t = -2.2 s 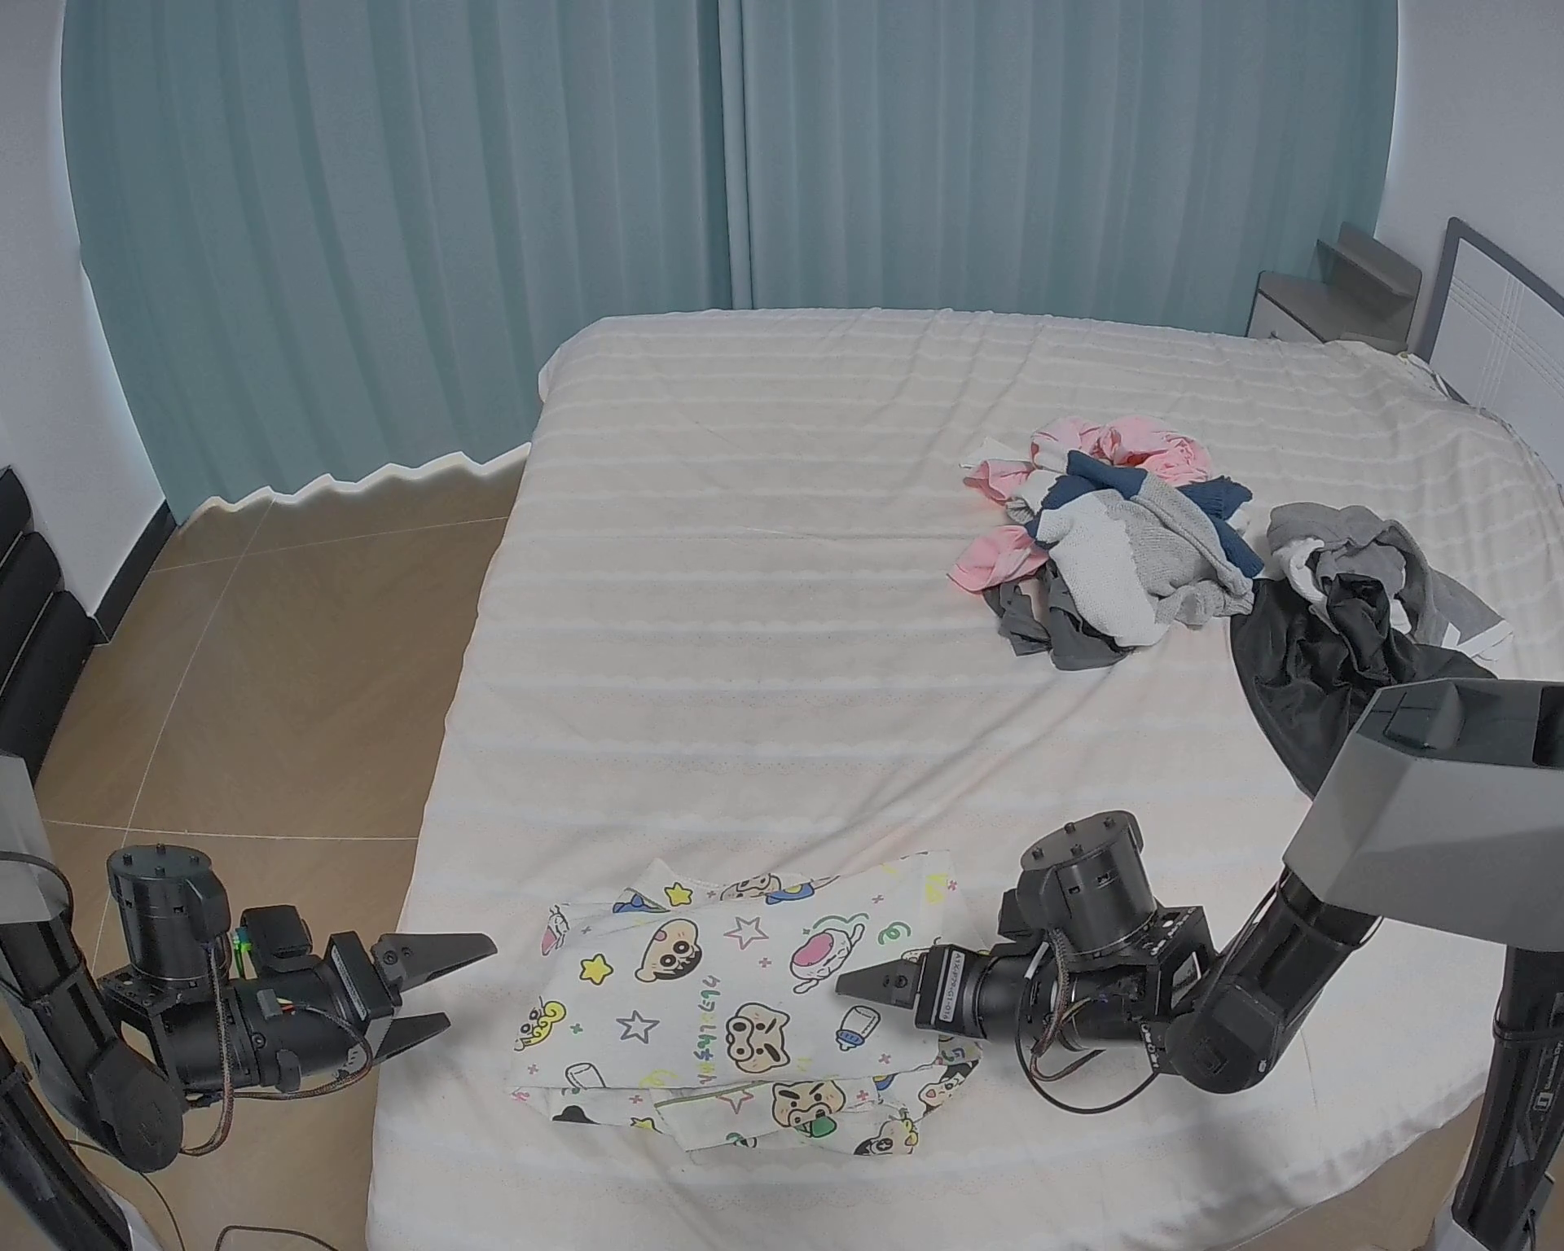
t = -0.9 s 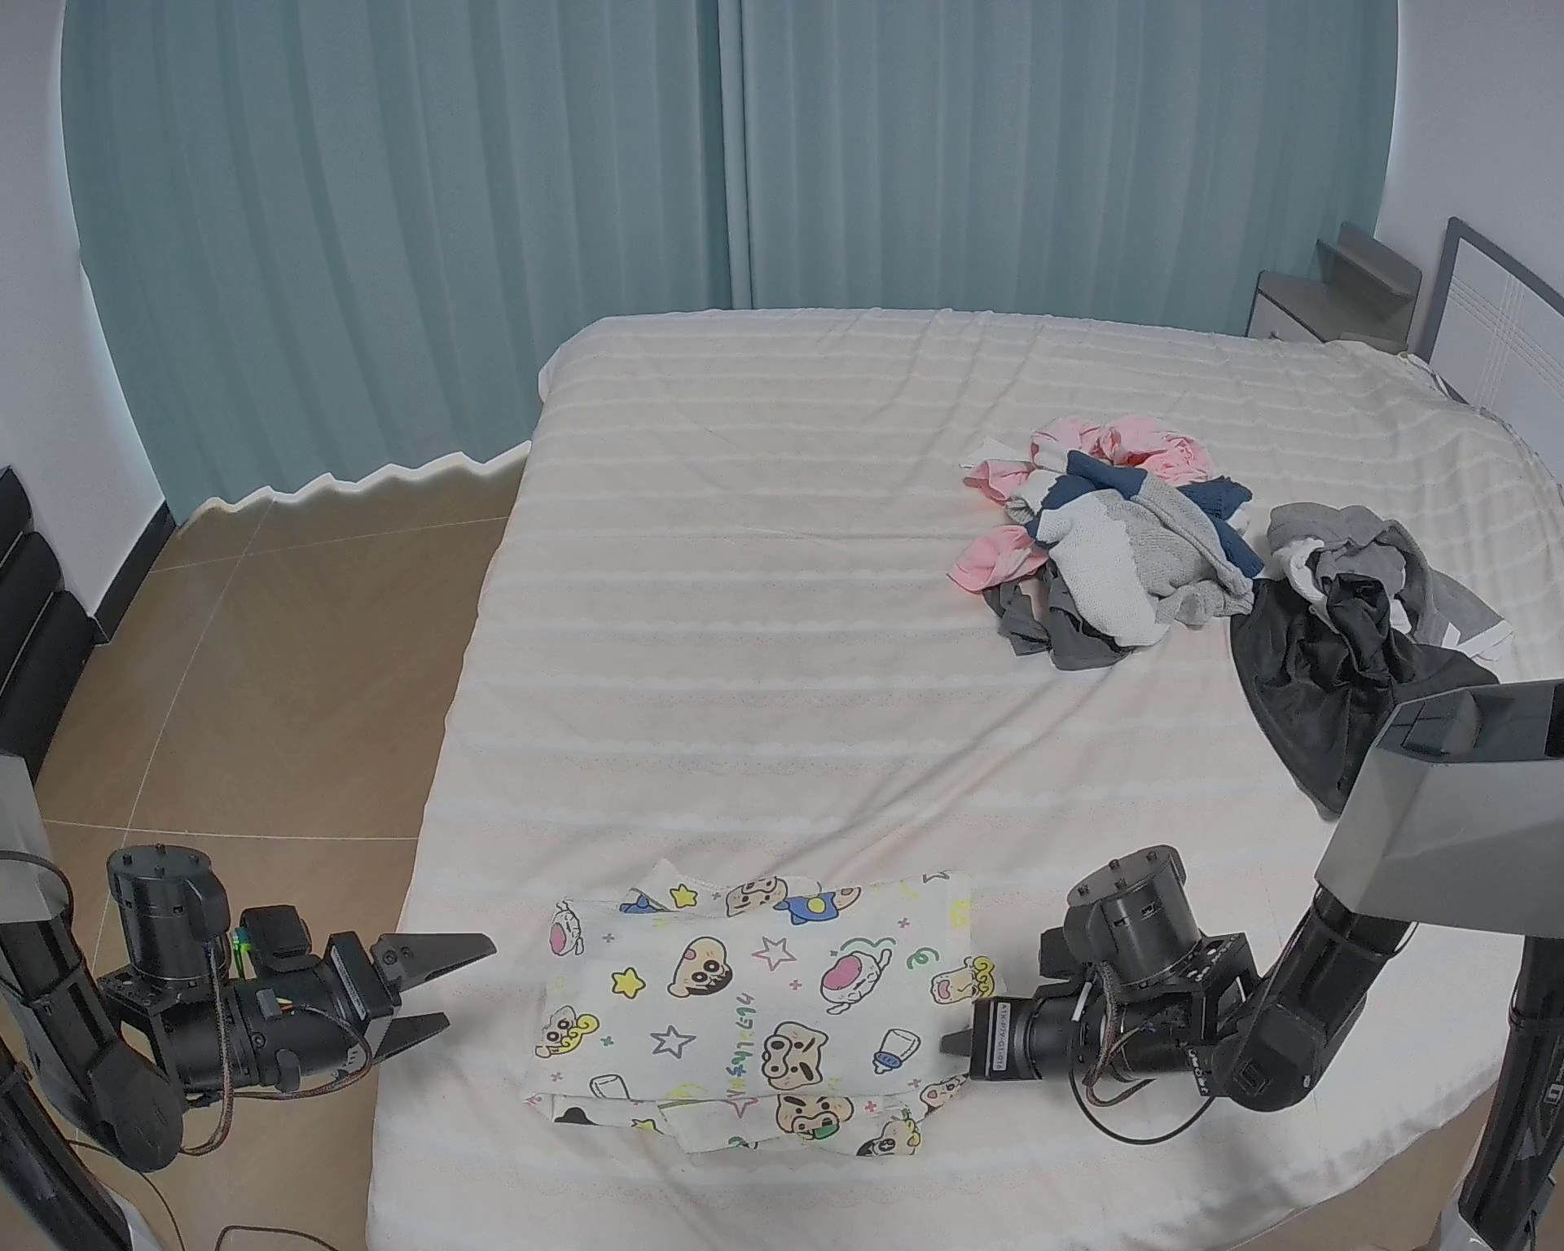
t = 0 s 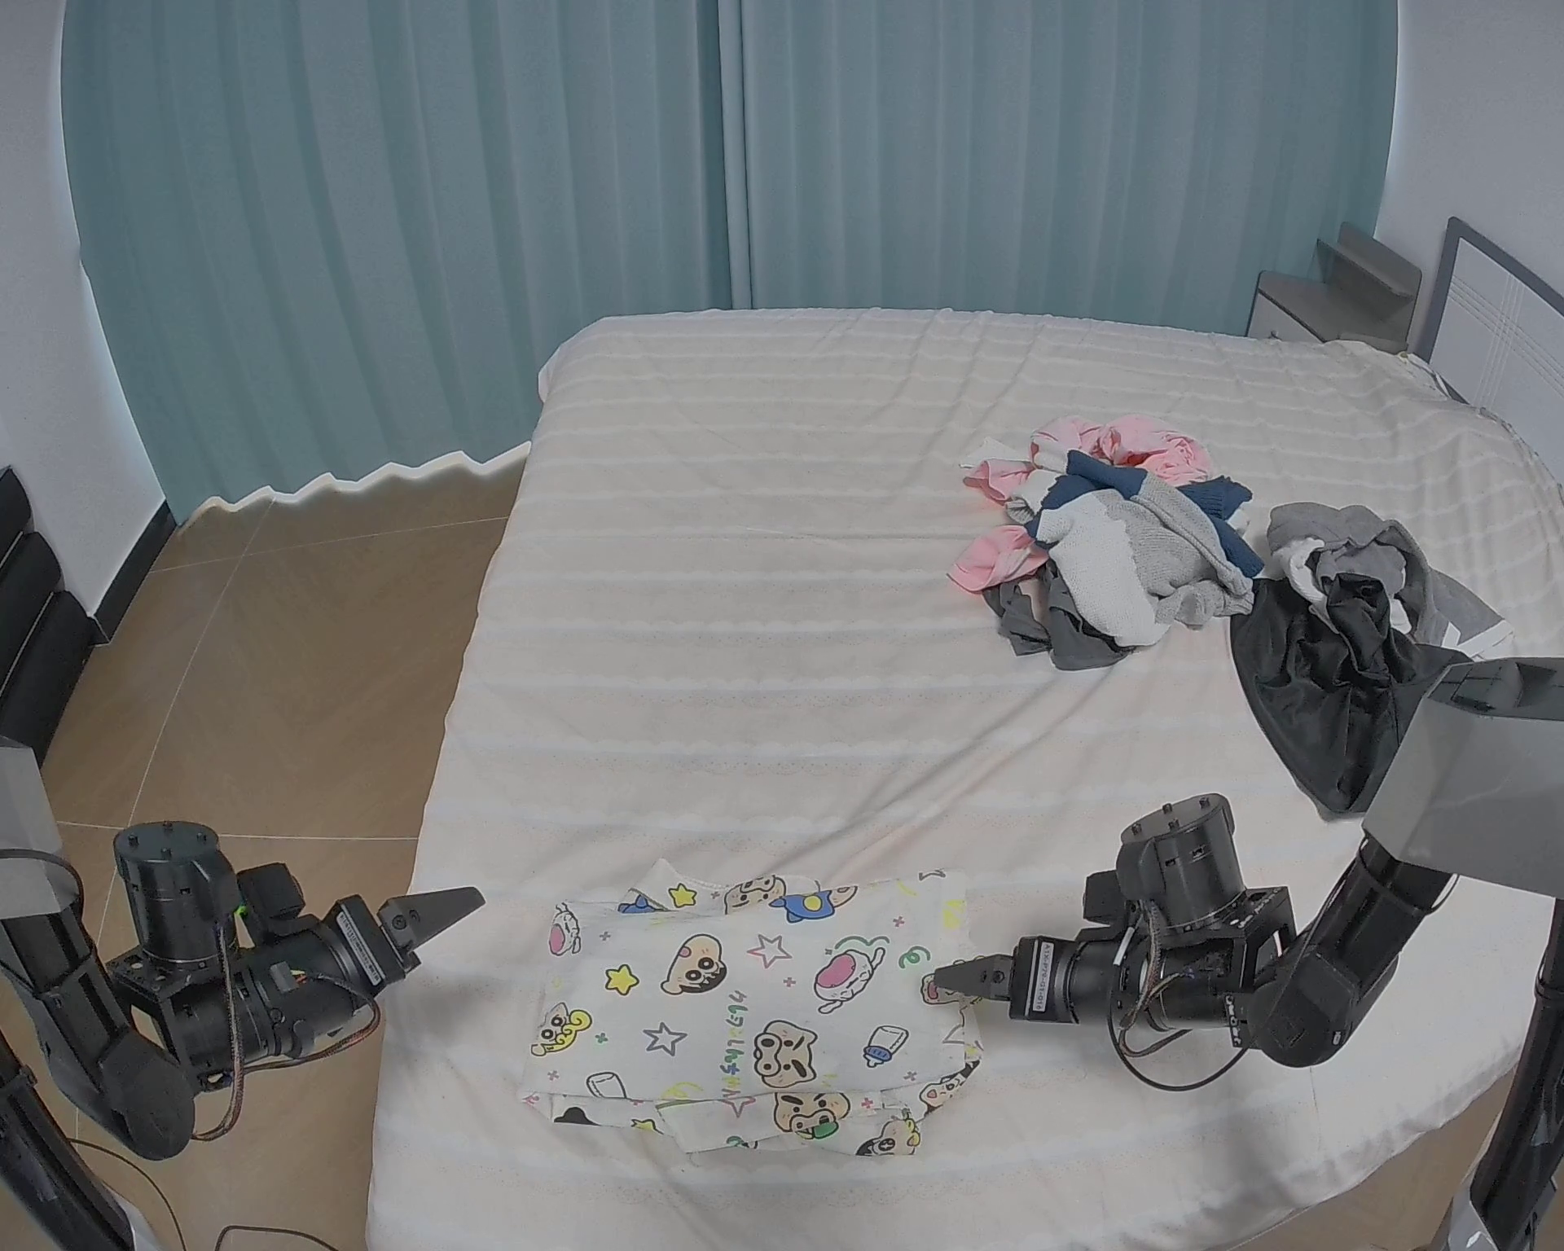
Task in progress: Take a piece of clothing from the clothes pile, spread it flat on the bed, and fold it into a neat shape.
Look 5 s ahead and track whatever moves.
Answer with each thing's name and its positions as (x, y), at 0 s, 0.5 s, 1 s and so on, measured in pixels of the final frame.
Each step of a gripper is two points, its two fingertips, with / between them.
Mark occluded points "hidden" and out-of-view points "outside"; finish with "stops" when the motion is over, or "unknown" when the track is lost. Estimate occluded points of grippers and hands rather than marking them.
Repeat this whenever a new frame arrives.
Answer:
white cartoon-print garment: (750, 1012) (750, 1012) (750, 1012) (750, 1012) (750, 1012) (749, 1013) (745, 1013) (743, 988) (766, 966) (790, 963) (804, 951)
robot's left gripper: (411, 956)/(470, 897) (406, 971)/(494, 956) (474, 946)/(546, 941) (522, 989)/(592, 988) (547, 999)/(618, 1000) (578, 967)/(656, 963) (610, 980)/(628, 978) (608, 930)/(615, 928) (610, 910)/(618, 906) (639, 926)/(649, 923) (641, 915)/(650, 913)
robot's right gripper: (936, 966)/(1023, 977) (921, 935)/(1016, 948) (895, 949)/(988, 960) (876, 961)/(964, 971) (855, 972)/(944, 979) (815, 992)/(907, 997) (850, 983)/(861, 985) (859, 960)/(867, 961) (893, 917)/(901, 918) (920, 902)/(928, 903) (942, 885)/(949, 887)

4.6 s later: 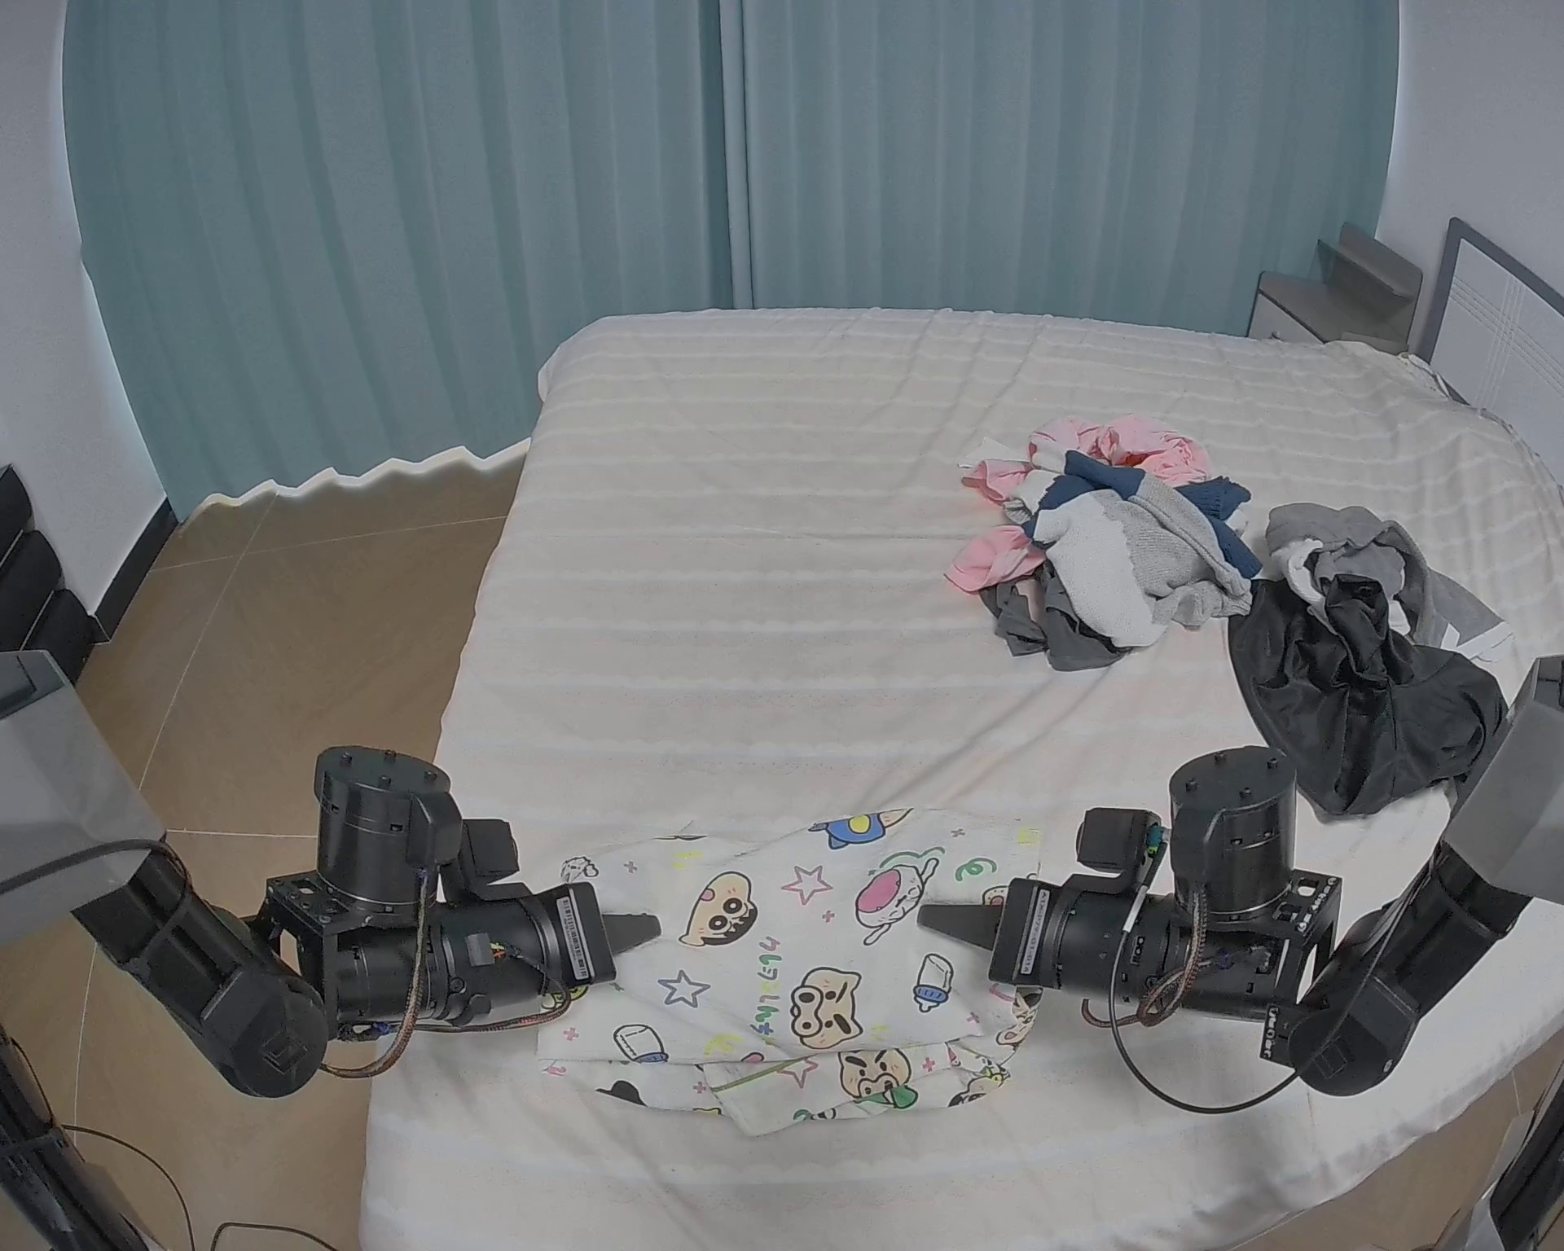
white cartoon-print garment: (794, 963) (809, 951) (836, 956) (861, 964) (876, 985) (876, 1015) (859, 1046) stops
robot's left gripper: (640, 924)/(649, 921) (643, 916)/(653, 913) (672, 926)/(683, 924) (706, 922)/(717, 919) (718, 940)/(728, 938) (719, 972)/(730, 970) (714, 1014)/(725, 1013) (700, 1036)/(710, 1035) (693, 1032)/(704, 1030) (638, 1024)/(748, 1005) (517, 942)/(617, 910)
robot's right gripper: (923, 900)/(930, 901) (948, 884)/(955, 886) (974, 888)/(981, 890) (1007, 887)/(1013, 888) (1018, 899)/(1024, 901) (1006, 948)/(1013, 950) (989, 990)/(996, 992) (985, 1012)/(1009, 1015) (972, 1002)/(1060, 1014) (985, 998)/(1073, 1010) (1103, 924)/(1184, 943)

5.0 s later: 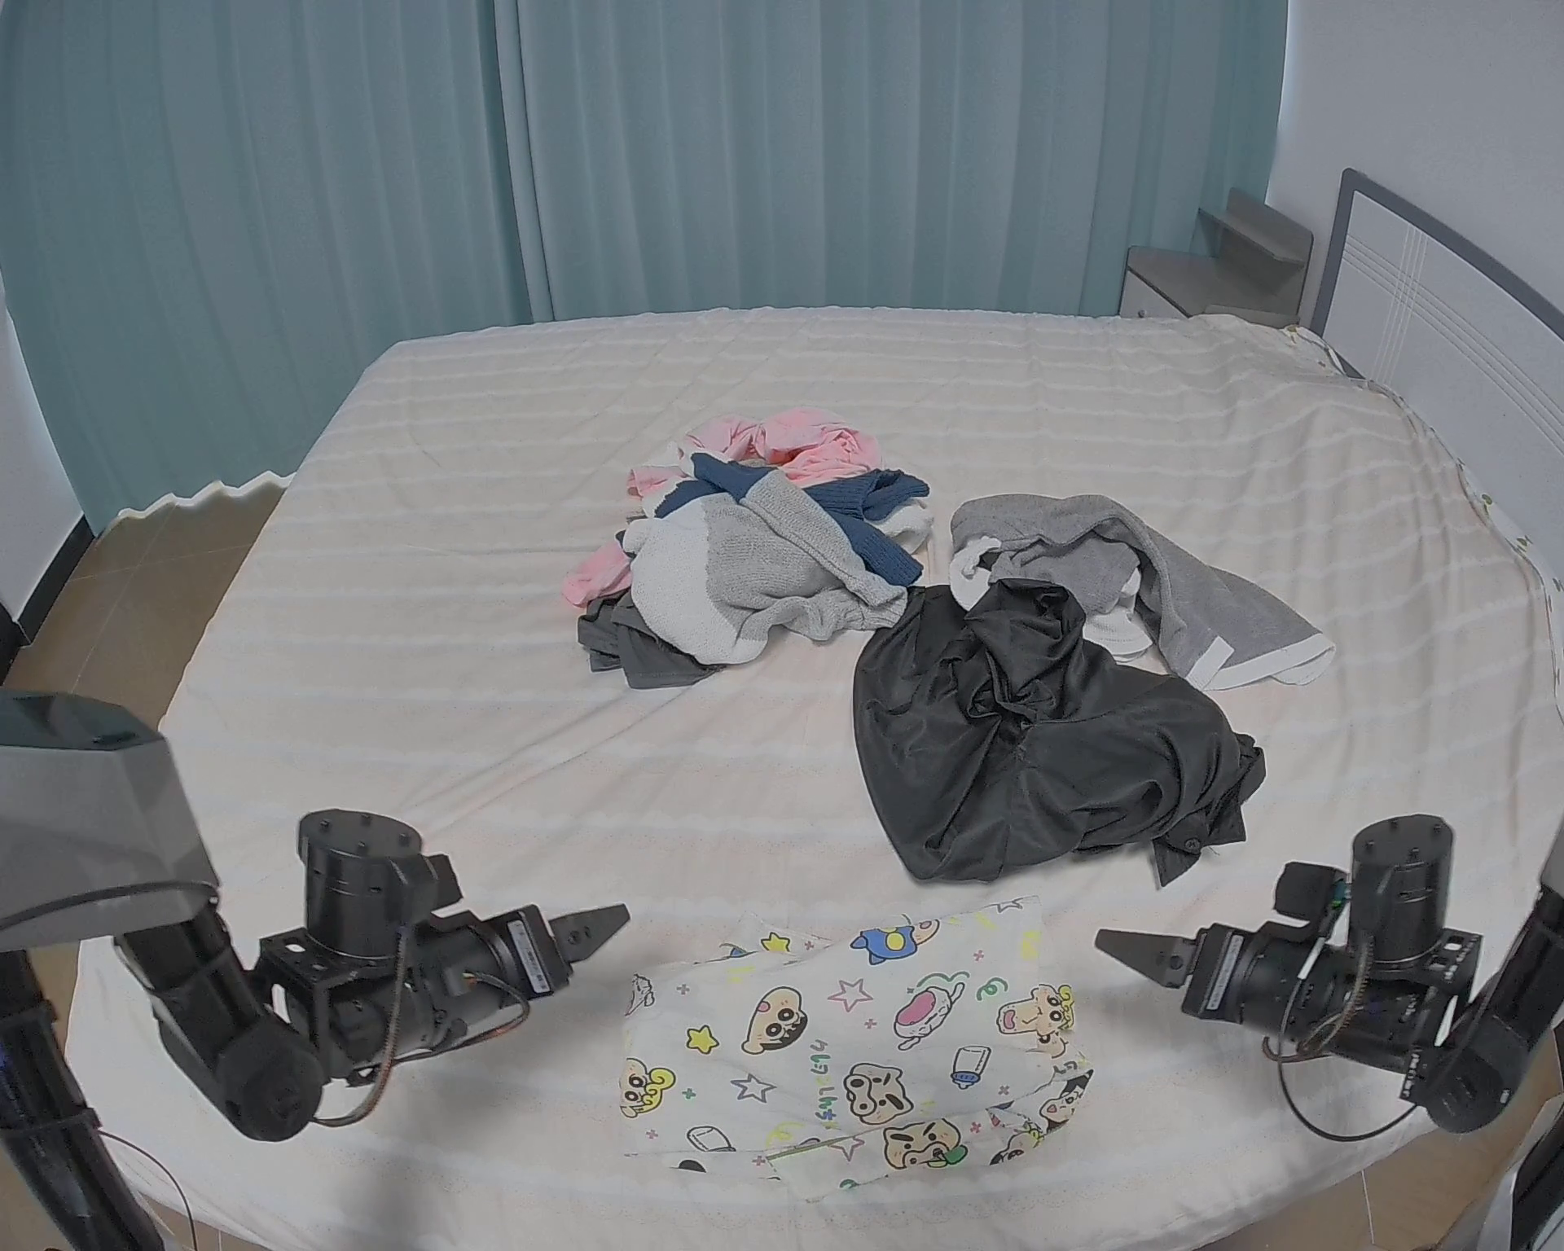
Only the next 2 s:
robot's left gripper: (517, 942)/(617, 910) (361, 875)/(451, 838) (130, 950)/(202, 950) (74, 1043)/(180, 1102) (79, 1051)/(189, 1118)
robot's right gripper: (1103, 924)/(1184, 943) (1297, 887)/(1370, 893) (1439, 959)/(1504, 936) (1446, 1052)/(1528, 985) (1437, 1081)/(1527, 1008)

